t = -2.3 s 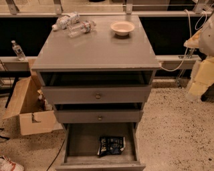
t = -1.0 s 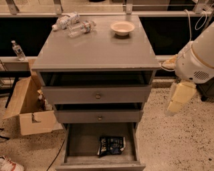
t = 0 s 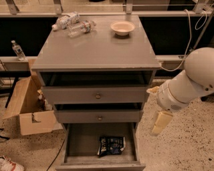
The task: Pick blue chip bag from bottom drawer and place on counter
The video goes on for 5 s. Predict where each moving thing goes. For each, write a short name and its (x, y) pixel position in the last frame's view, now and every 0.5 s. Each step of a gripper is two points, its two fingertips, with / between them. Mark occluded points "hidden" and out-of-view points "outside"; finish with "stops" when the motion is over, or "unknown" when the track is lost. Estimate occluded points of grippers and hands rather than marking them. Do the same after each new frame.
robot gripper: (147, 91)/(152, 134) (146, 95)/(152, 137) (144, 104)/(150, 143) (140, 114)/(145, 151) (138, 120)/(142, 156) (132, 123)/(136, 157) (128, 126)/(132, 159) (126, 128)/(130, 159) (125, 129)/(129, 159) (124, 129)/(127, 158) (123, 129)/(126, 157)

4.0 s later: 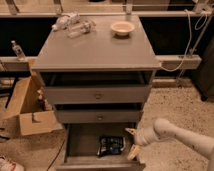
robot gripper: (125, 129)/(129, 159) (124, 129)/(127, 158) (123, 129)/(126, 157) (121, 129)/(124, 156) (119, 129)/(121, 155) (119, 130)/(121, 155) (118, 131)/(121, 156) (117, 132)/(119, 157) (116, 136)/(118, 154) (116, 141)/(117, 149) (118, 141)/(118, 147)

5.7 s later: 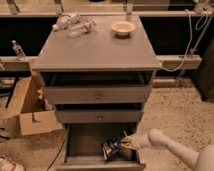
blue chip bag: (115, 145) (116, 145) (118, 144) (122, 143) (127, 138) (134, 131) (139, 124) (146, 114) (153, 103) (158, 90) (161, 76)
robot gripper: (121, 141)/(121, 144) (122, 141)/(122, 144) (125, 140)/(125, 143) (129, 137)/(130, 140) (134, 132)/(135, 135) (141, 124)/(142, 127) (148, 117)/(149, 120) (156, 107)/(157, 111) (163, 96)/(164, 99) (170, 83)/(171, 86) (175, 68)/(175, 71)

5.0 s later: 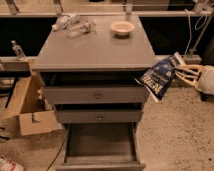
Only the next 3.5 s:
blue chip bag: (161, 76) (156, 60) (148, 51) (140, 45) (134, 44) (130, 44) (129, 44) (128, 45)
robot gripper: (175, 68)/(175, 71) (171, 51)/(171, 55) (162, 41)/(161, 45) (152, 35)/(151, 40) (146, 34)/(144, 39) (141, 34)/(140, 38) (140, 34)/(138, 39) (142, 31)/(135, 43)

